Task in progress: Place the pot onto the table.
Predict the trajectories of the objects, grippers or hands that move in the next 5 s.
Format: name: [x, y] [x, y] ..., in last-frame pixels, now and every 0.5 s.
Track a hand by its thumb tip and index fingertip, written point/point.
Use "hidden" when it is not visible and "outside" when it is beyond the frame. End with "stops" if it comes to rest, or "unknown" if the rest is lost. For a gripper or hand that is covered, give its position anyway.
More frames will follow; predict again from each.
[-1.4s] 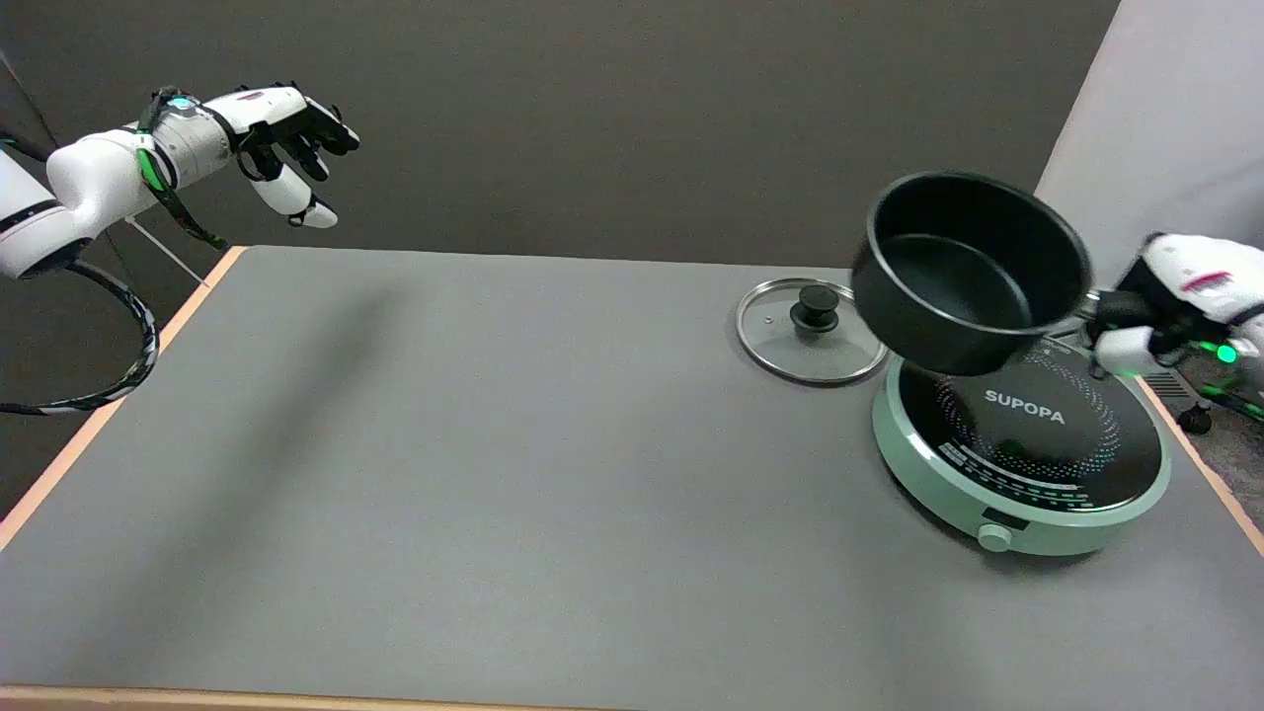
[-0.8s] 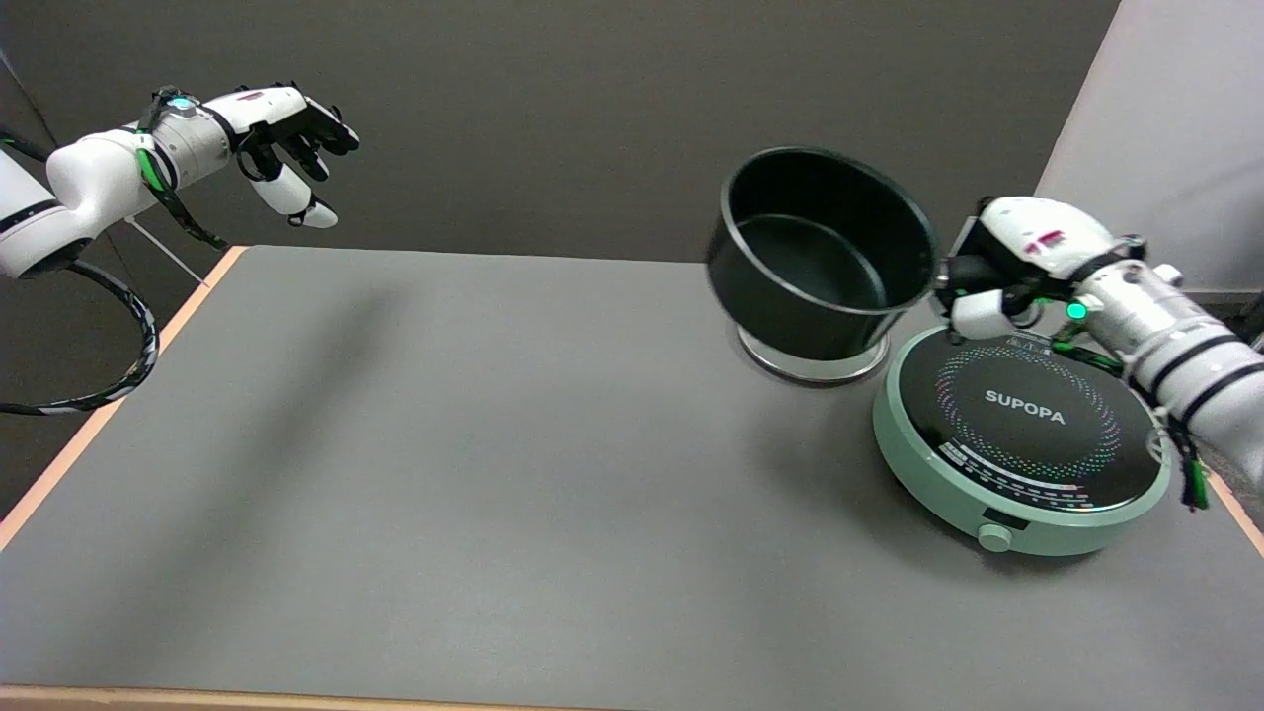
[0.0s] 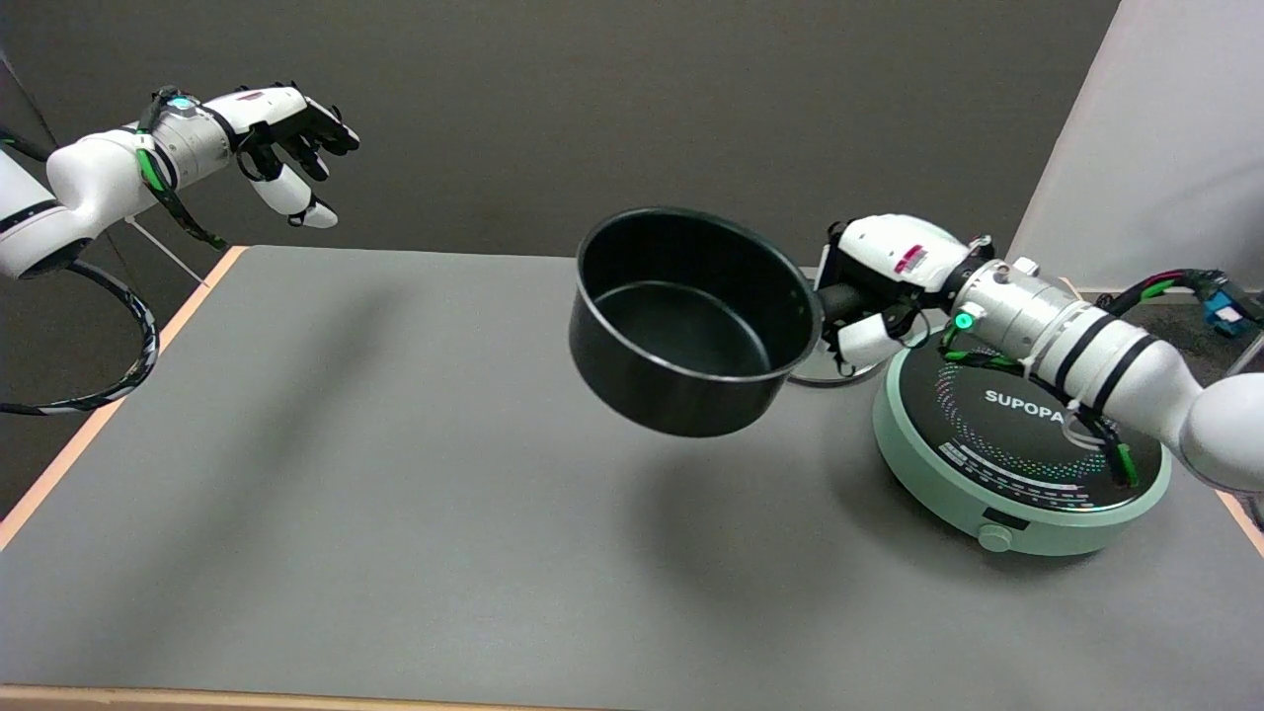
black saucepan: [705, 320] [658, 368] [612, 416] [565, 464] [577, 470] [581, 458] [573, 440] [590, 416] [596, 399] stops
right robot hand: [835, 344]/[829, 304] [788, 381]/[779, 343] [741, 417]/[728, 382] [693, 454]/[677, 421] [701, 458]/[685, 427] [703, 444]/[687, 415] [689, 423]/[673, 393] [699, 403]/[686, 375] [703, 383]/[689, 357] stops

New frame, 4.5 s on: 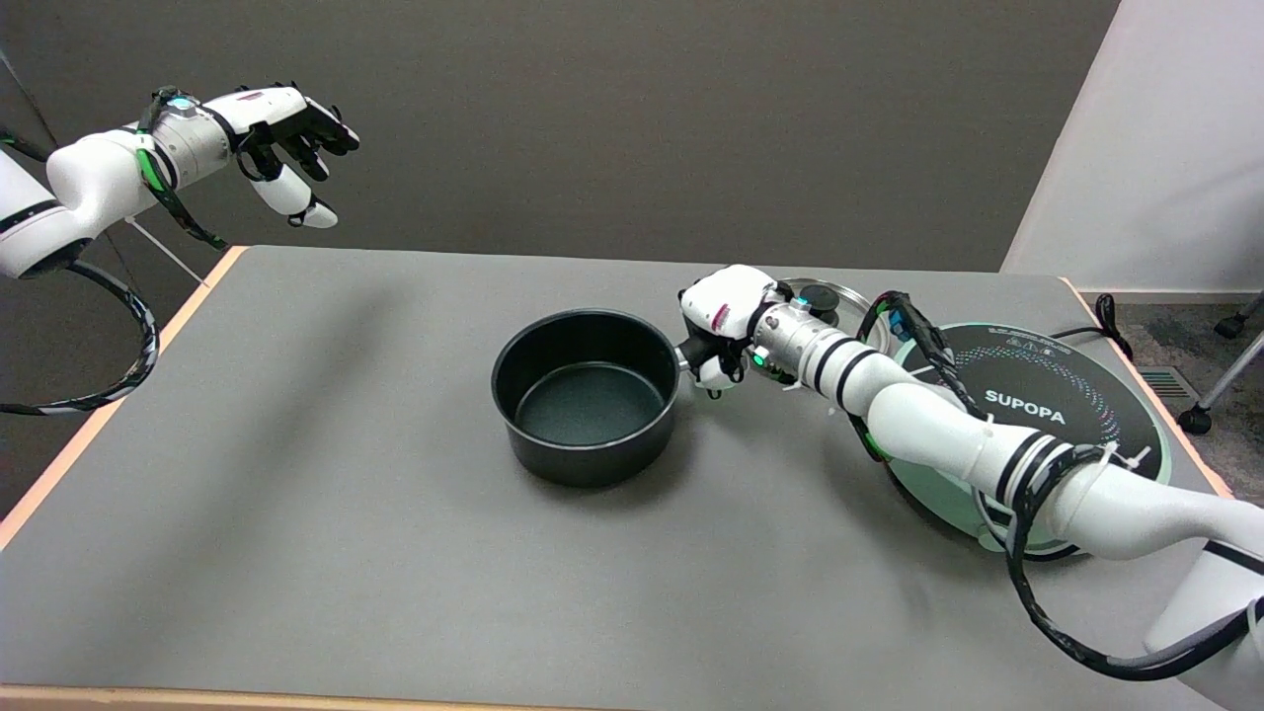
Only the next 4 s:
right robot hand: [703, 375]/[689, 352] [705, 373]/[691, 350] [727, 395]/[667, 309] [750, 391]/[660, 257] [783, 339]/[687, 174] [828, 294]/[755, 102] [919, 163]/[904, 60] [1026, 107]/[1011, 59] [1087, 96]/[1059, 82]

